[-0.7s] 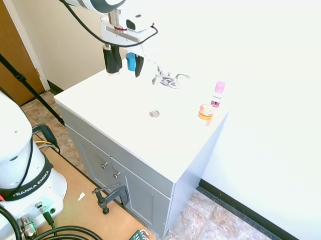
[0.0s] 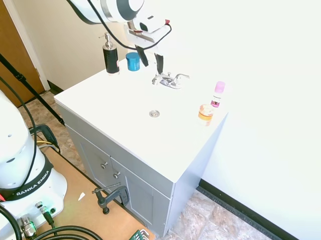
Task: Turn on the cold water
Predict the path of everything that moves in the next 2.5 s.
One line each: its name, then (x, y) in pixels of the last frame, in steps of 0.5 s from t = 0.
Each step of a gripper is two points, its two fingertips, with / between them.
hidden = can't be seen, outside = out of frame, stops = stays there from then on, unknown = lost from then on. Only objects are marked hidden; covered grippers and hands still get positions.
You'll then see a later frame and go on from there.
gripper: (164, 66)/(153, 60) (189, 69)/(178, 63) (198, 71)/(187, 66) (197, 74)/(187, 68) (193, 77)/(182, 71) (184, 79)/(174, 72)

